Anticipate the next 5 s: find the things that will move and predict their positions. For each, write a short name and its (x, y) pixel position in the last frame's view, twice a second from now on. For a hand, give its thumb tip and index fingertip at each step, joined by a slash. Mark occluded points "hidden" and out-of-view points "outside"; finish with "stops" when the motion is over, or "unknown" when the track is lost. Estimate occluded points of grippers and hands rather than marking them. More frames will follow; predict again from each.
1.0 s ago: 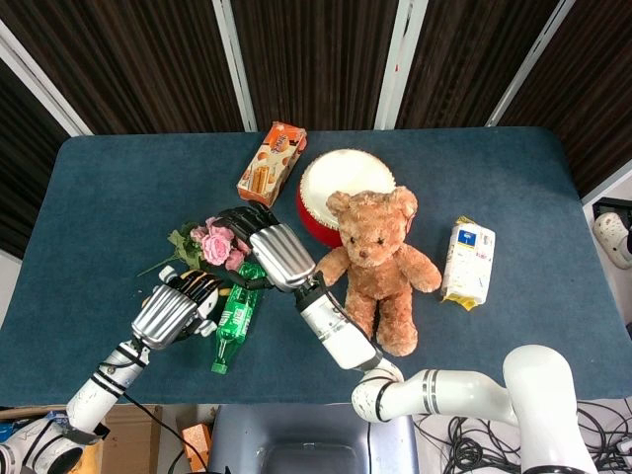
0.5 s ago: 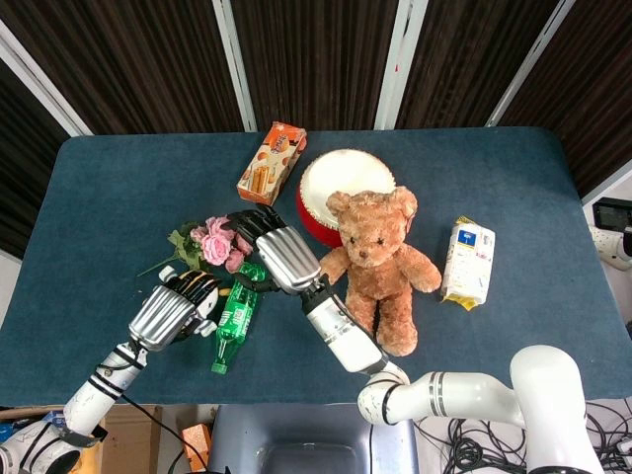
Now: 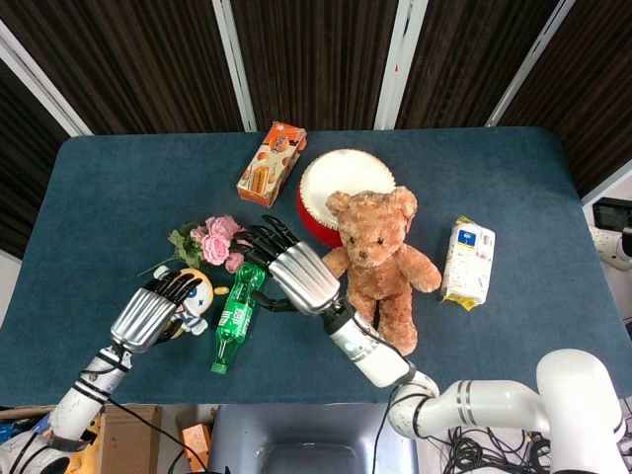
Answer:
left robot hand: (182, 321)/(202, 279) (139, 353)/(153, 308) (113, 361)/(124, 317) (113, 361)/(124, 322) (112, 362)/(123, 322) stops
right robot hand: (253, 293)/(230, 248) (332, 344)/(304, 305) (409, 377)/(383, 342) (436, 331)/(426, 291) (450, 297)/(448, 263) (440, 295)/(438, 261) (433, 295)/(430, 263) (436, 293)/(434, 265) (441, 292)/(441, 266) stops

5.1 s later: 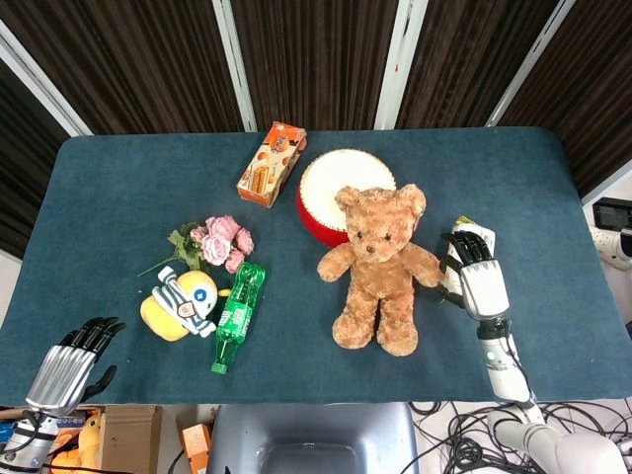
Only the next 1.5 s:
left robot hand: (115, 366)/(126, 325) (114, 367)/(126, 326) (108, 373)/(120, 331) (97, 377)/(105, 331)
right robot hand: (438, 288)/(440, 265) (437, 292)/(436, 270) (469, 321)/(471, 277) (520, 343)/(539, 290)

